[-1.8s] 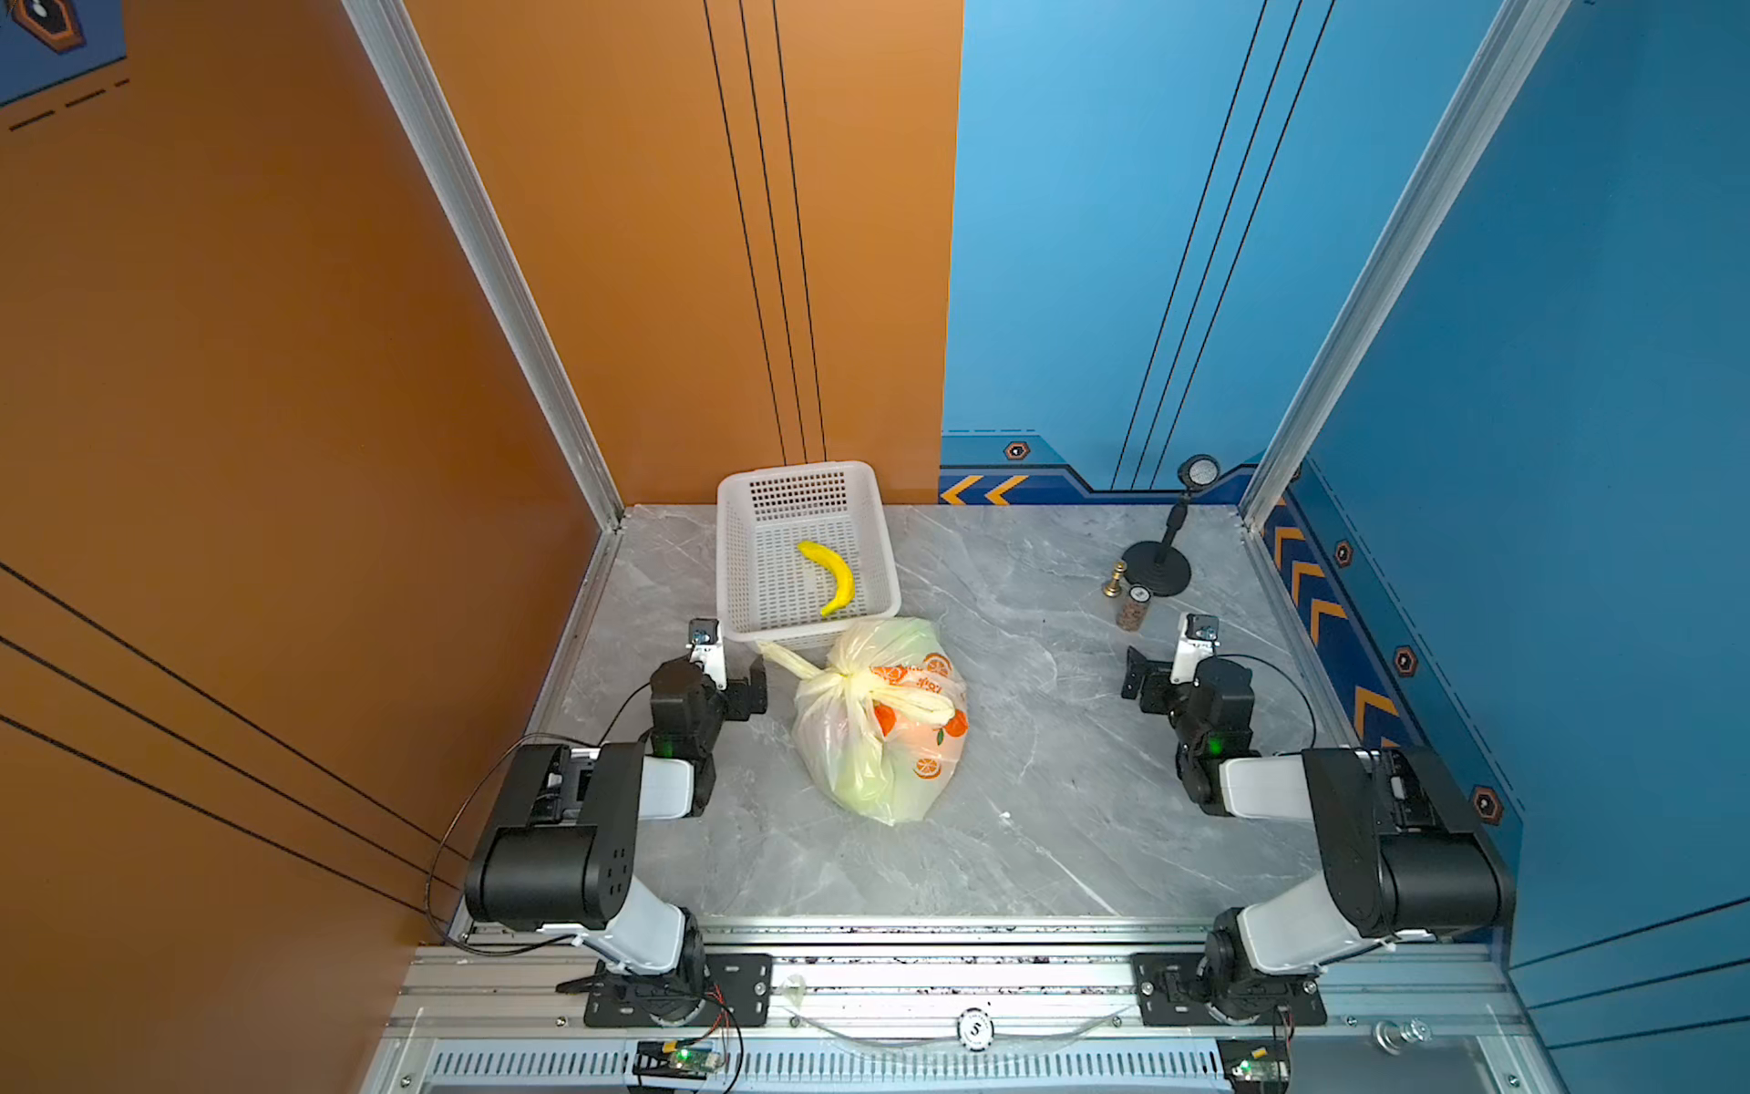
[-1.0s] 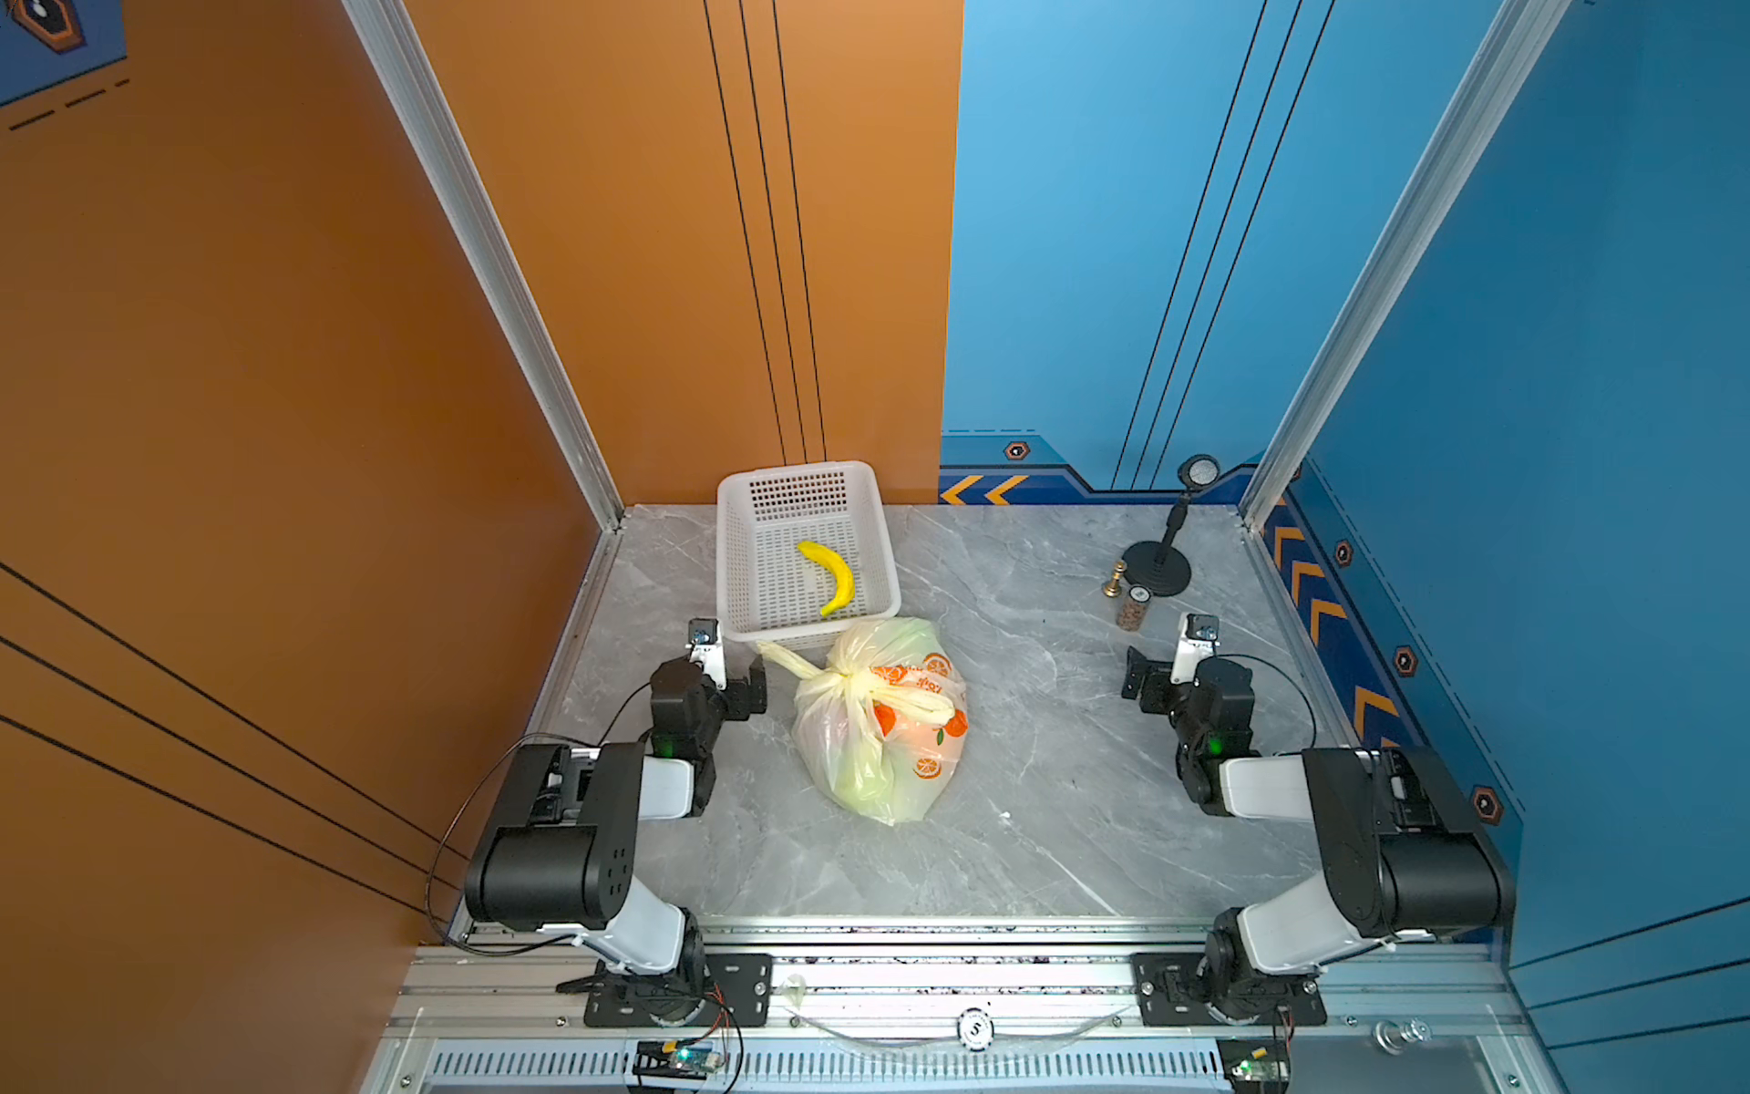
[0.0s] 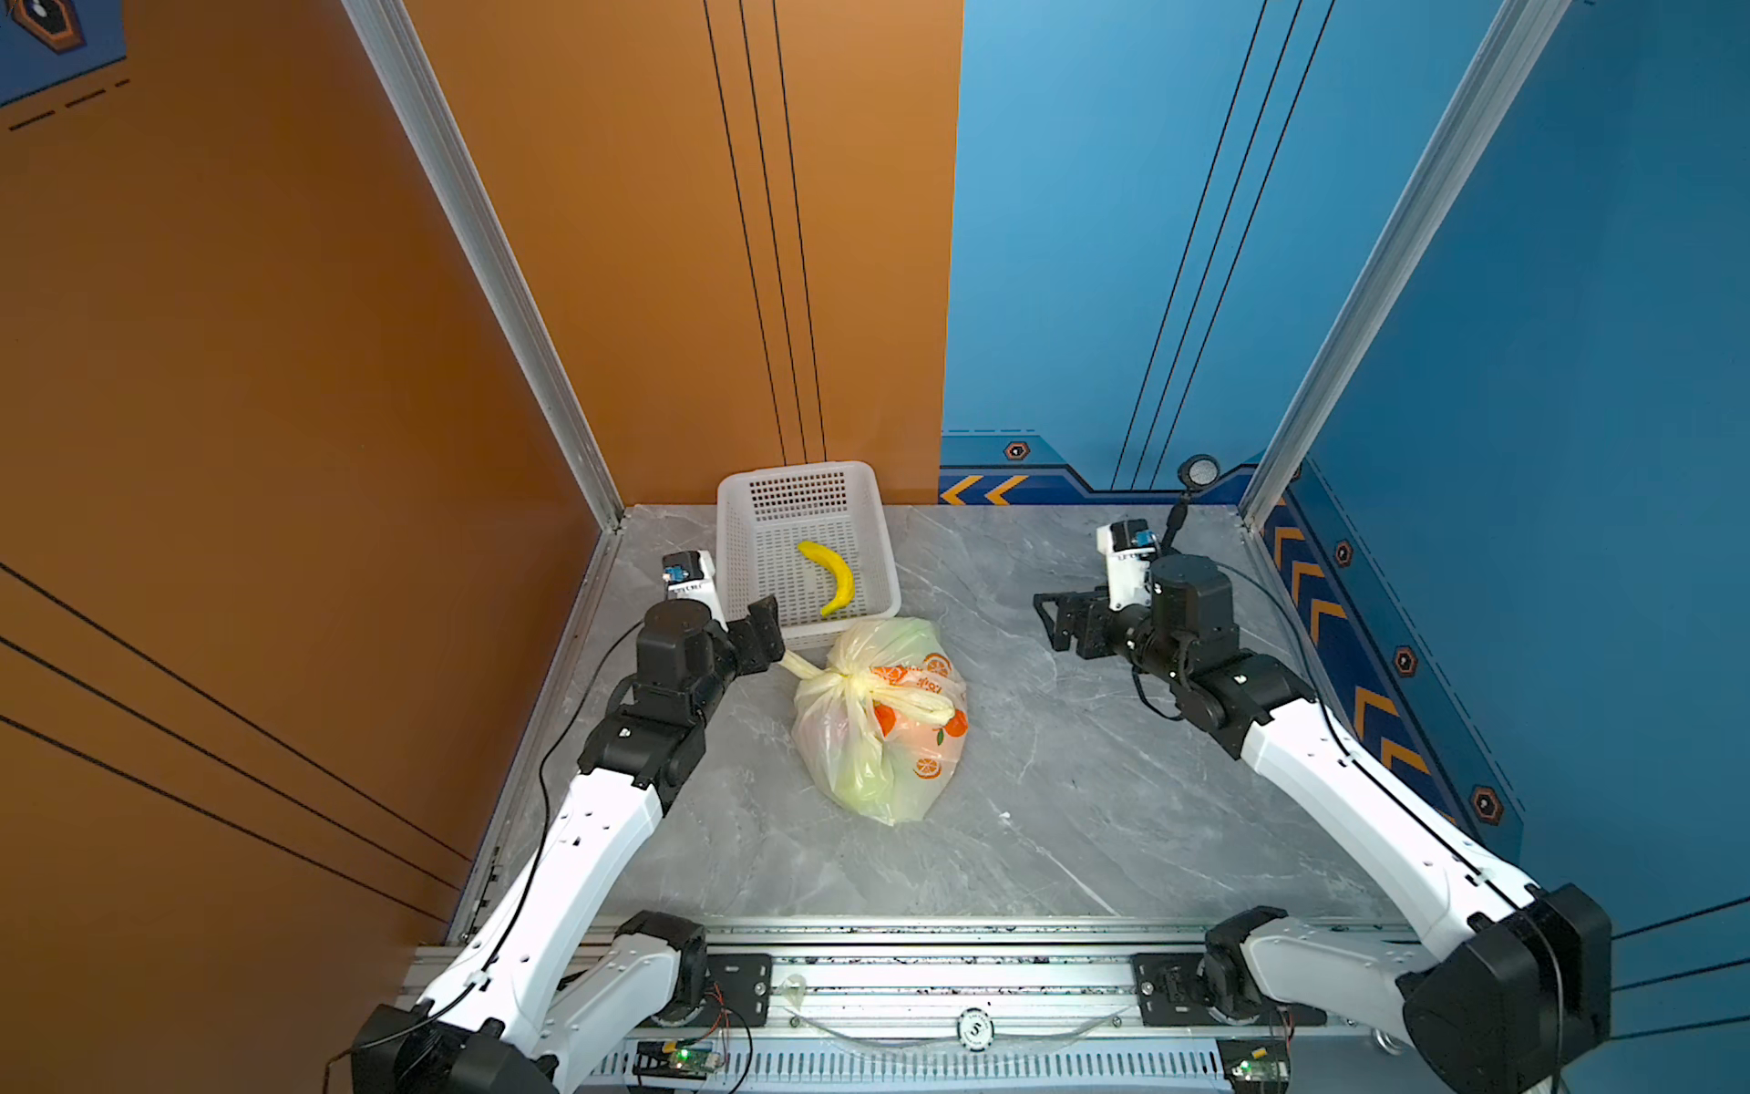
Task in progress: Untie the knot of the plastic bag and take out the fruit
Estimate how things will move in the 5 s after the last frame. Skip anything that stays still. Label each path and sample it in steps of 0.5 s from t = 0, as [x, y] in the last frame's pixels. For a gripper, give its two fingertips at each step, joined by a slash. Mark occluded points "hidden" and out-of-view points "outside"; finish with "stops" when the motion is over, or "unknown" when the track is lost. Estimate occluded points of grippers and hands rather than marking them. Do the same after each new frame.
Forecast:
robot's left gripper: [721, 614]/[777, 603] [807, 700]/[845, 695] [823, 712]/[858, 708] [841, 701]/[857, 699] [843, 700]/[843, 700] [822, 711]/[823, 711] [822, 712]/[823, 712] [821, 710]/[822, 710] [788, 702]/[788, 702] [775, 692]/[806, 687] [819, 655]/[857, 662]
robot's right gripper: [1035, 600]/[1091, 594] [906, 673]/[949, 653] [860, 687]/[899, 670] [881, 680]/[887, 677] [891, 673]/[892, 673] [895, 642]/[924, 639] [852, 657]/[889, 646] [883, 660]/[885, 659] [951, 639]/[953, 639] [974, 640]/[976, 641] [966, 644]/[967, 644]

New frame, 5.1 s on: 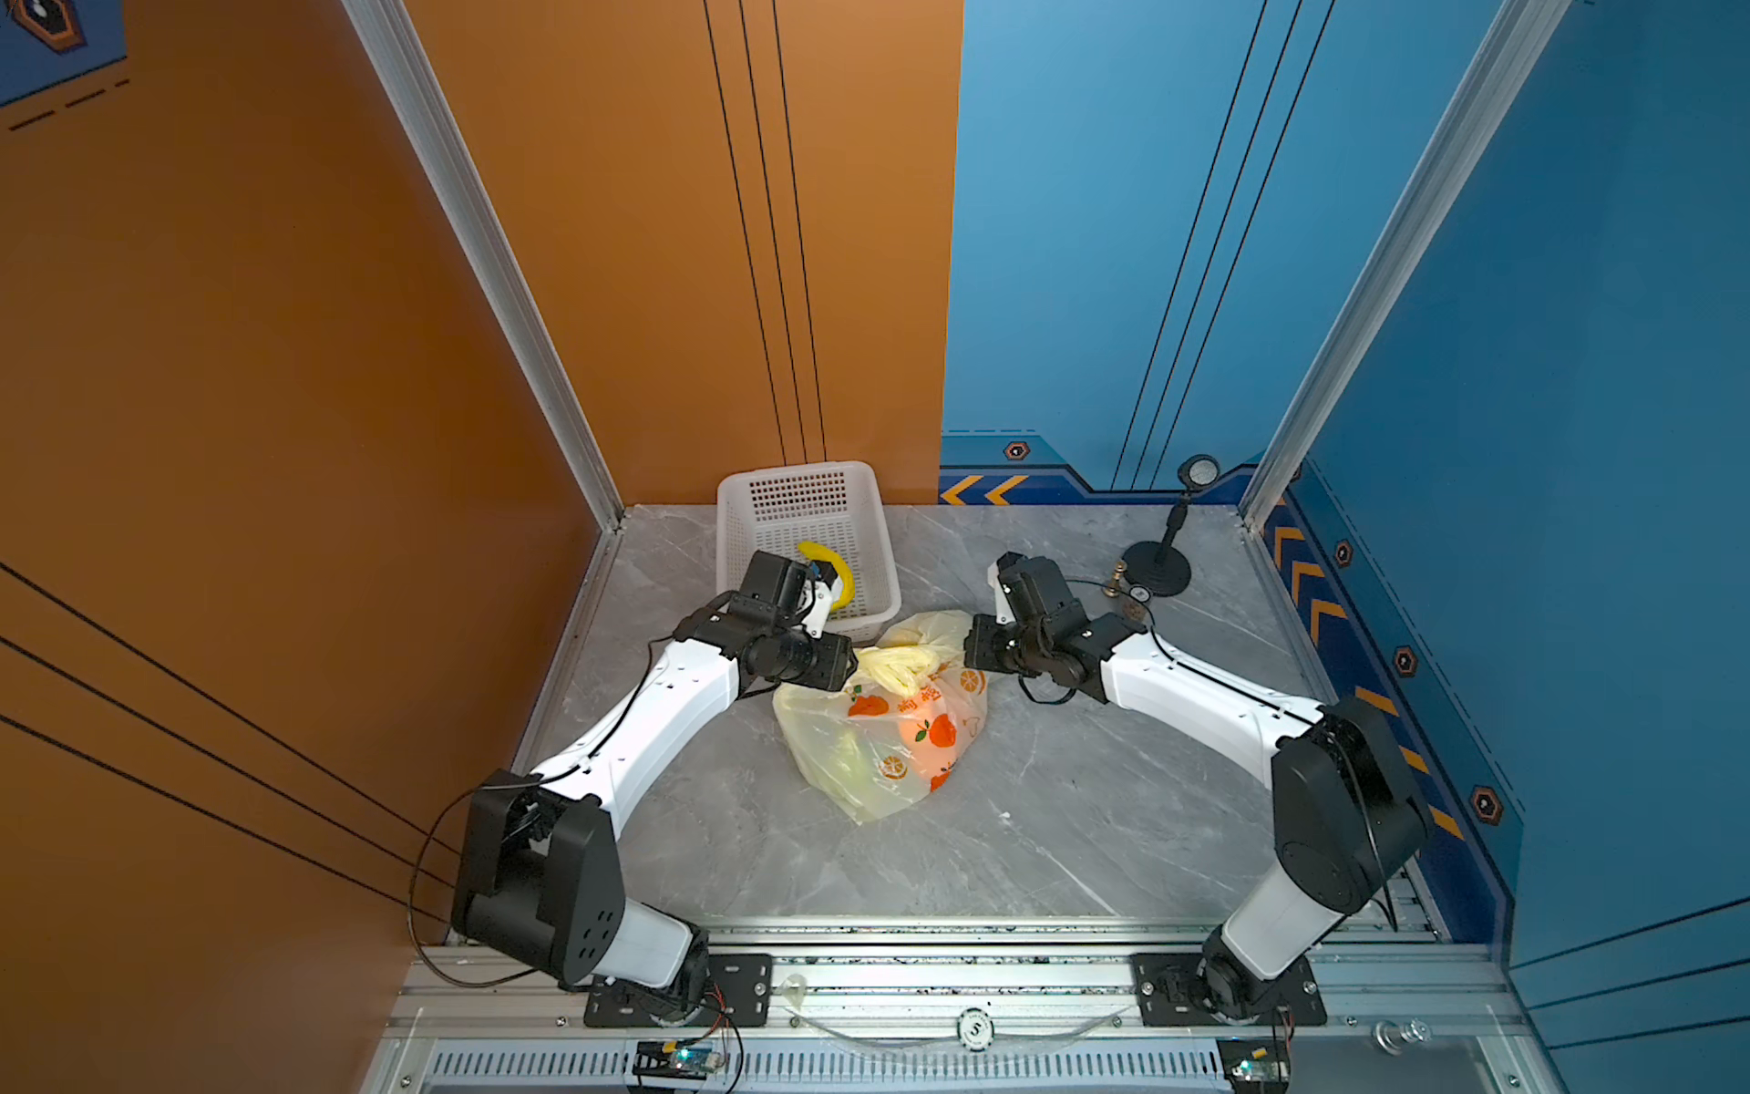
yellowish plastic bag: [883, 714] [886, 711] [891, 700] [891, 700] [909, 699] [927, 697] [926, 704] [925, 710] [924, 714] [938, 697] [935, 659]
orange: [924, 722] [924, 722] [924, 722] [924, 722] [924, 723] [924, 725] [931, 736] [937, 748] [941, 755] [960, 747] [935, 708]
robot's left gripper: [824, 660]/[857, 667] [821, 648]/[822, 648] [804, 635]/[805, 635] [811, 633]/[811, 633] [827, 637]/[827, 637] [875, 723]/[890, 733] [825, 610]/[867, 627] [836, 603]/[875, 603] [902, 670]/[944, 683] [897, 644]/[897, 644] [897, 566]/[916, 578]
robot's right gripper: [966, 644]/[967, 644] [985, 634]/[986, 634] [992, 635]/[1020, 640] [924, 607]/[965, 607] [919, 638]/[951, 649] [977, 619]/[979, 620] [976, 647]/[977, 648] [1010, 683]/[1011, 683] [1022, 682]/[1024, 682] [1037, 673]/[1038, 673] [958, 767]/[987, 754]

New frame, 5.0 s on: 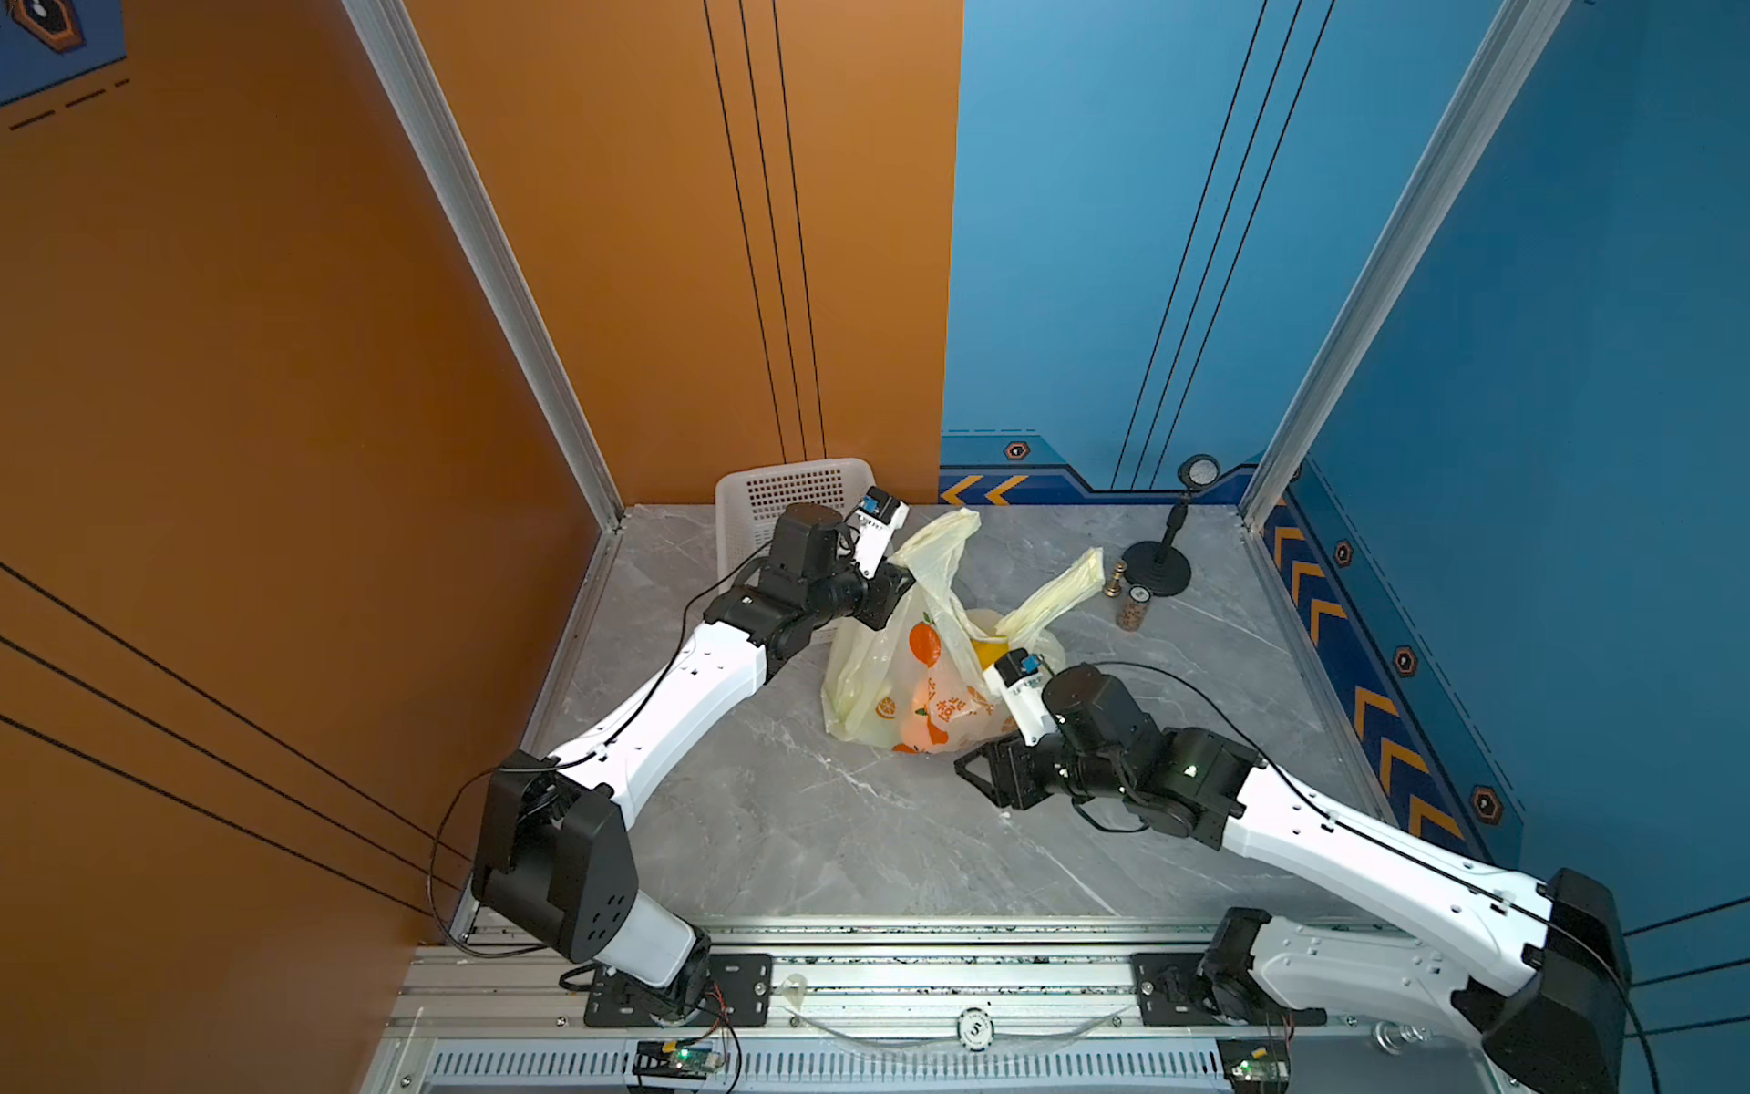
yellowish plastic bag: [935, 659] [945, 665] [949, 669] [939, 683] [927, 705] [924, 714] [920, 715] [911, 713] stops
orange: [935, 708] [939, 708] [941, 708] [939, 699] [918, 710] [905, 722] [913, 728] [932, 743] [943, 752] stops
orange: hidden hidden hidden [962, 714] hidden hidden hidden hidden [894, 744] stops
pink dragon fruit: hidden hidden hidden [905, 665] [905, 668] [905, 670] [908, 679] [917, 696] stops
robot's left gripper: [897, 566]/[916, 578] [848, 618]/[881, 615] [921, 649]/[978, 638] [901, 680]/[901, 679] [828, 693]/[829, 693] [833, 697]/[833, 696] [830, 694]/[830, 694] [728, 702]/[733, 700] [703, 632]/[762, 621] [829, 631]/[877, 645] [828, 641]/[875, 656]
robot's right gripper: [957, 767]/[987, 754] [1020, 560]/[1063, 548] [993, 586]/[1038, 576] [1042, 653]/[1044, 653] [1025, 748]/[1067, 737] [961, 635]/[1009, 616] [910, 679]/[941, 665] [1040, 609]/[1046, 608] [1000, 600]/[1046, 596] [916, 578]/[961, 566] [907, 607]/[956, 593]

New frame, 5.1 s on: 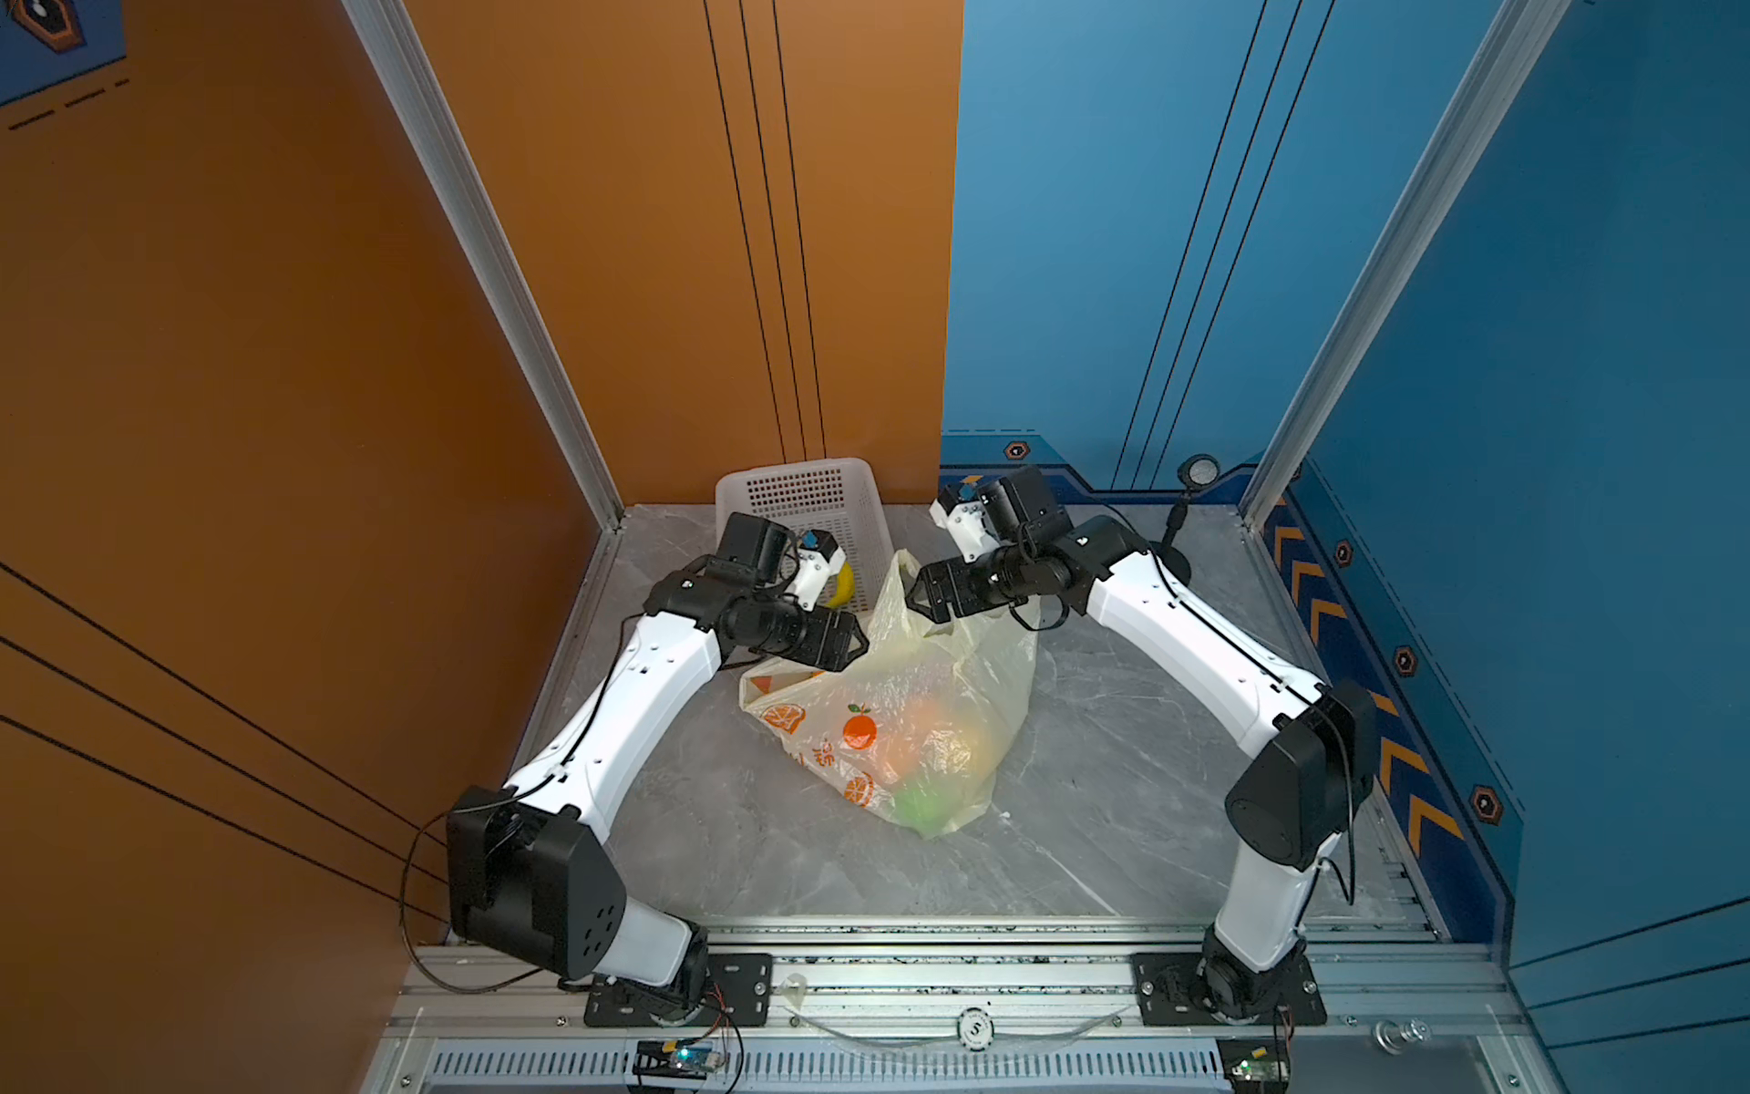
orange: [943, 752] [943, 751] [929, 743] [901, 732] [910, 741] [912, 743] [898, 737] [879, 744] [871, 742] [873, 733] [895, 692]
orange: [894, 744] [894, 744] [879, 734] [851, 716] [852, 724] [854, 727] [860, 723] [852, 716] stops
robot's left gripper: [818, 635]/[865, 646] [837, 634]/[865, 637] [868, 565]/[869, 565] [858, 535]/[872, 535] [811, 560]/[850, 559] [841, 682]/[887, 682] [863, 800]/[899, 803] [847, 797]/[885, 799] [842, 799]/[880, 800] [824, 772]/[869, 770] [824, 712]/[879, 684]
robot's right gripper: [909, 601]/[957, 588] [902, 594]/[937, 586] [922, 700]/[923, 699] [926, 866]/[939, 849] [906, 720]/[943, 694] [885, 673]/[919, 670] [890, 669]/[925, 664] [890, 733]/[930, 718] [879, 745]/[926, 730] [893, 734]/[914, 727] [903, 701]/[923, 697]

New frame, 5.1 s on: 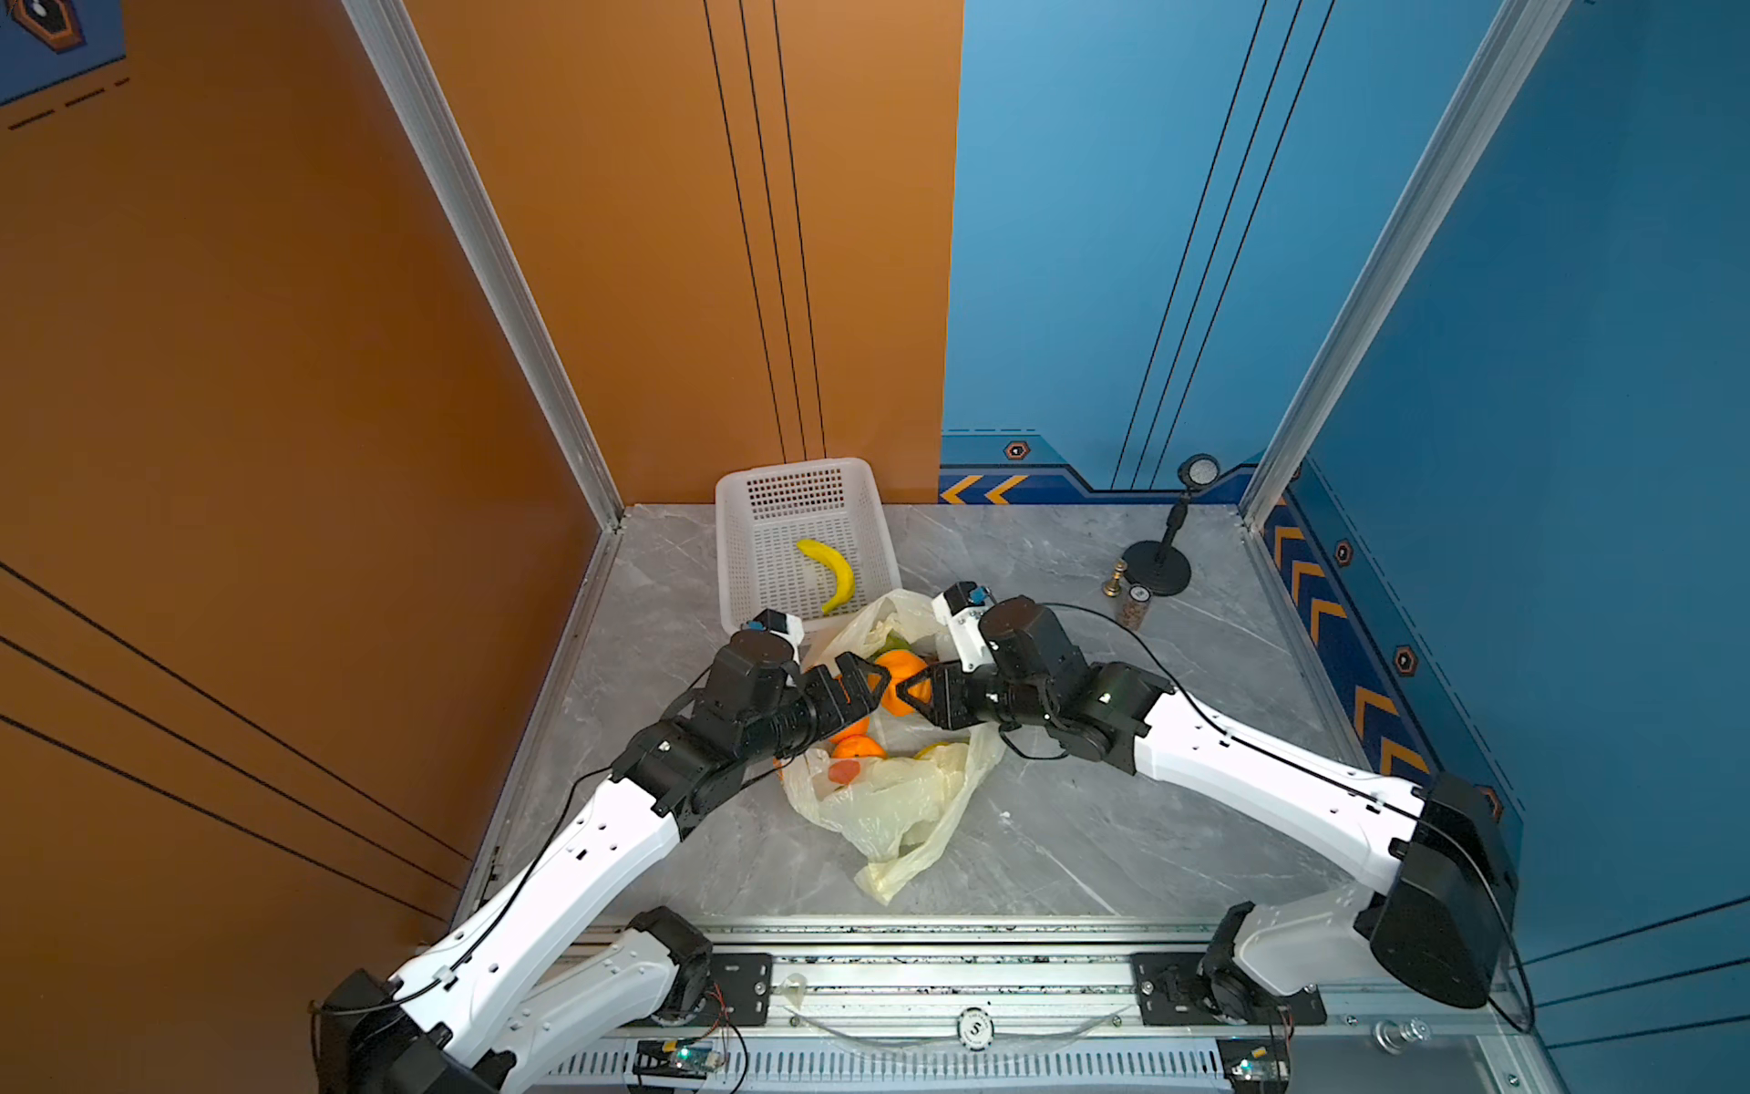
orange: [900, 684] [888, 669] [876, 645] [839, 543] [815, 534] [815, 562] stops
robot's left gripper: [837, 708]/[888, 676] [879, 678]/[905, 648] [875, 651]/[902, 626] [826, 543]/[851, 518] [801, 531]/[829, 509] [801, 566]/[829, 552] [783, 573]/[832, 548] [762, 519]/[816, 489] [754, 635]/[817, 616] [739, 759]/[803, 745] [735, 774]/[779, 759]
robot's right gripper: [901, 691]/[919, 688] [880, 682]/[896, 680] [887, 668]/[921, 663] [928, 632]/[966, 626] [917, 651]/[962, 648] [906, 660]/[954, 658] [906, 654]/[955, 652] [905, 663]/[951, 658] [884, 705]/[926, 696] [837, 737]/[884, 723] [813, 734]/[865, 715]

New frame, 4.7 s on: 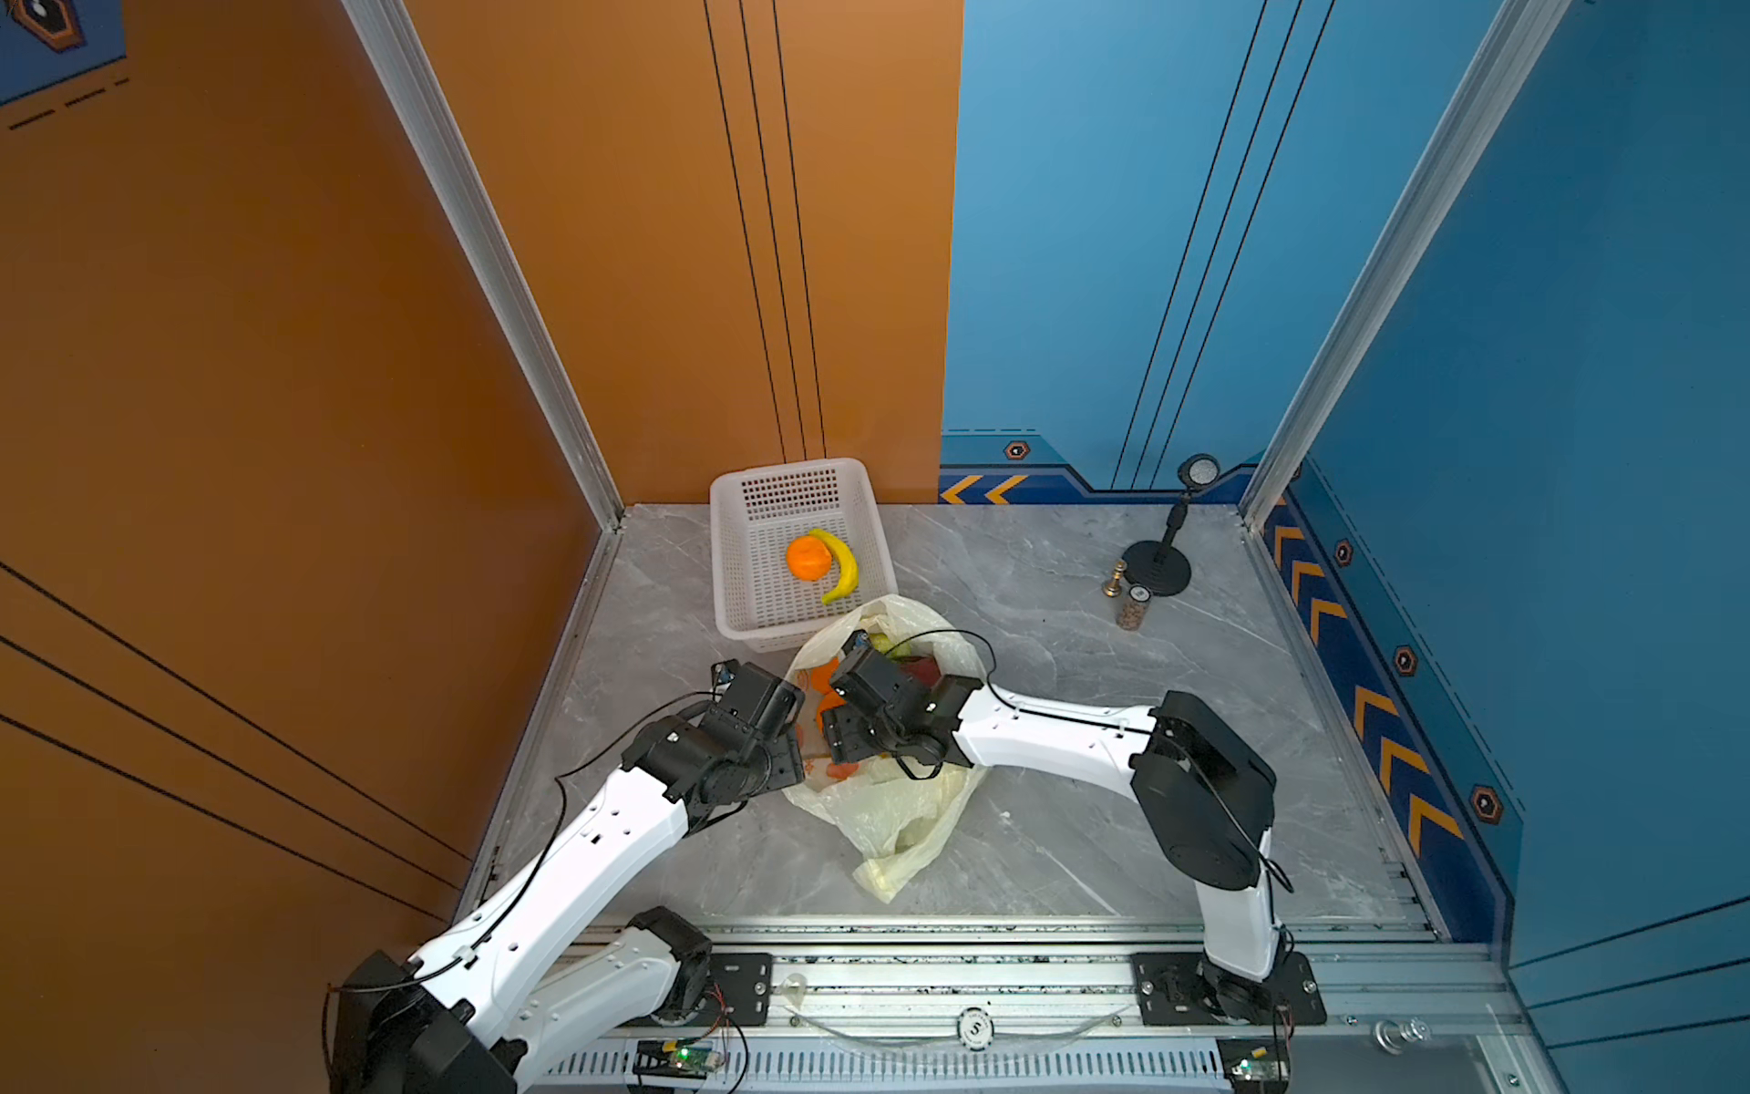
orange: [842, 714] [835, 716] [849, 712] [886, 718] [903, 701] [915, 678] [924, 662] [862, 580] [804, 503] hidden [773, 581]
robot's left gripper: [736, 771]/[788, 757] [736, 770]/[778, 755] [741, 759]/[782, 744] [744, 747]/[796, 733] [771, 670]/[842, 696] [878, 615]/[924, 686] [922, 622]/[946, 674] [888, 563]/[921, 601] [775, 502]/[816, 508] [749, 556]/[785, 556] [755, 593]/[796, 591]
robot's right gripper: [825, 732]/[874, 716] [820, 731]/[858, 717] [841, 728]/[870, 716] [877, 744]/[907, 731] [910, 697]/[938, 688] [905, 663]/[929, 658] [903, 665]/[926, 662] [932, 619]/[973, 621] [941, 606]/[986, 610] [923, 615]/[971, 618] [913, 622]/[963, 623]

